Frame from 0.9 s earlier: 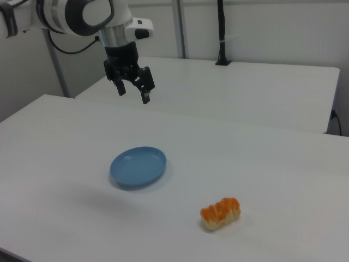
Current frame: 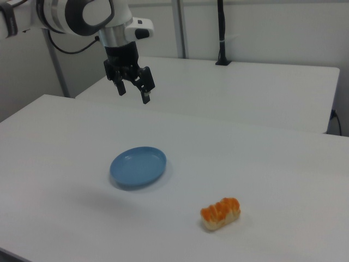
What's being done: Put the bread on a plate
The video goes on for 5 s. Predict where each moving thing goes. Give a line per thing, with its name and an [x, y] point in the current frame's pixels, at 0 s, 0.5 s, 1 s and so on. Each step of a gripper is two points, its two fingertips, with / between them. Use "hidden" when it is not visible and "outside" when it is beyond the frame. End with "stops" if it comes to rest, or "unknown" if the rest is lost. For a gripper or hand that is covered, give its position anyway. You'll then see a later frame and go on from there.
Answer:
orange-topped bread roll: [220, 213] [220, 213] [220, 213] [220, 213] [220, 213] [220, 214] [220, 215] [213, 203] [195, 181] [161, 162] [138, 149]
gripper: [146, 102]/[124, 95] [146, 102]/[124, 95] [162, 116]/[141, 107] [206, 162]/[187, 148] [228, 196]/[212, 177] [235, 218]/[220, 199] [237, 223]/[221, 204] [232, 217]/[224, 209] [204, 177]/[197, 170] [163, 146]/[157, 140] [146, 153]/[139, 148]

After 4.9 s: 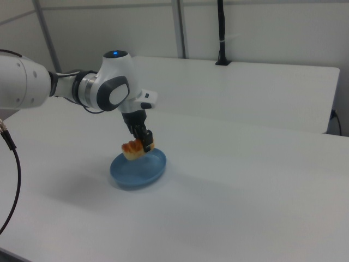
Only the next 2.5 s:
orange-topped bread roll: [138, 148] [139, 152] [141, 155] [142, 158] stops
gripper: [148, 151]/[141, 146] [151, 156]/[138, 147] [152, 138]/[138, 128] [132, 110]/[115, 101] [125, 110]/[105, 102] [127, 110]/[107, 102]

